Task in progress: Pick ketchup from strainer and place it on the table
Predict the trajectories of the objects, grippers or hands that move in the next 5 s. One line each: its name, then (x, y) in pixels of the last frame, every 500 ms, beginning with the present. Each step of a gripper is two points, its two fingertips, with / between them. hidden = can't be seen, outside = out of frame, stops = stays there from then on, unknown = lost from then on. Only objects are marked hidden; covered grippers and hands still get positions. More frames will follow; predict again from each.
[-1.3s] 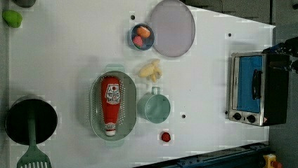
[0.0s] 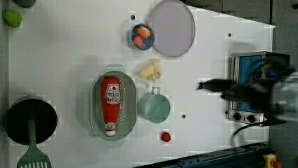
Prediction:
red ketchup bottle: (111, 103) (111, 103) (111, 103) (111, 103) (111, 103) (113, 103) (120, 104) (136, 104) (164, 95) (206, 78) (228, 71)
black robot gripper: (197, 87)/(222, 89) (143, 115)/(166, 117) (117, 121)/(137, 121) (110, 113)/(127, 112) (106, 108)/(122, 108) (105, 105)/(119, 105) (112, 105)/(125, 106) (126, 104)/(141, 105) (154, 95)/(170, 96) (197, 76)/(213, 77) (219, 70)/(234, 70)

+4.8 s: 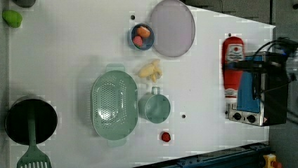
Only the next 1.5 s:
red ketchup bottle: (233, 68) (220, 76) (207, 85) (195, 91)
black robot gripper: (223, 66)/(239, 66) (212, 74)/(226, 74) (202, 82)/(213, 83) (197, 87)/(210, 88)

